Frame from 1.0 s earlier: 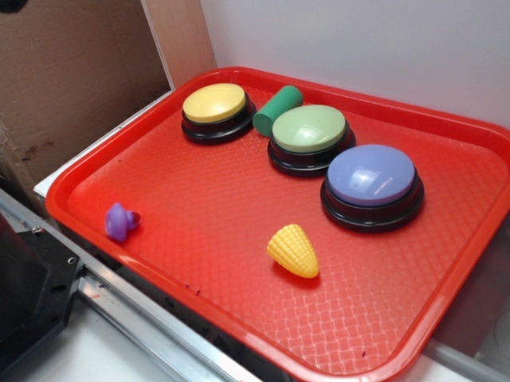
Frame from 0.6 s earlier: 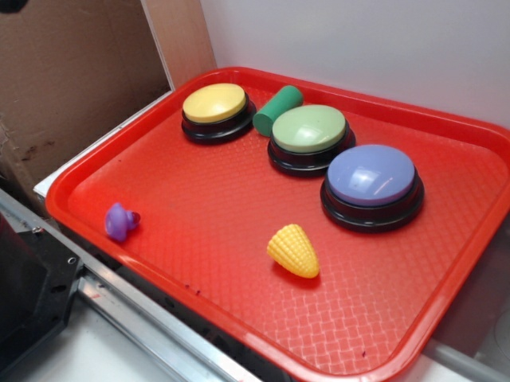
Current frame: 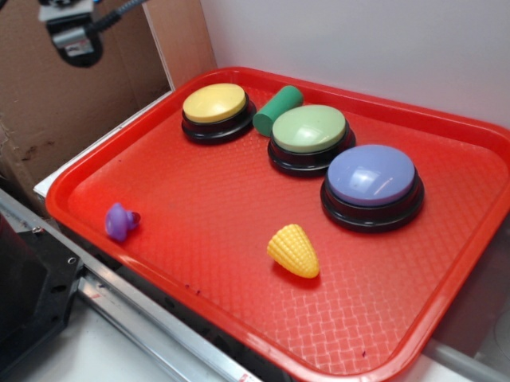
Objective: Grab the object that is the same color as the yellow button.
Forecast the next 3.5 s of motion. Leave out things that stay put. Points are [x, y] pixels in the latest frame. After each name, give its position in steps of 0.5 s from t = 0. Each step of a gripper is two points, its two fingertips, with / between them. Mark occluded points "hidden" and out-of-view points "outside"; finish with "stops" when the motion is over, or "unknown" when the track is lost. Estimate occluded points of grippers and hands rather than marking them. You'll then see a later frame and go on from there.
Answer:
yellow toy corn: [294, 251] [294, 251] [294, 251] [295, 251] [296, 251] [297, 244] [273, 215] [228, 139]
robot's right gripper: [103, 5]/[103, 51] [231, 54]/[198, 115] [290, 134]/[223, 182] [328, 215]/[252, 244] [344, 249]/[274, 276] [339, 253]/[285, 274] [310, 220]/[264, 243] [234, 119]/[208, 149]

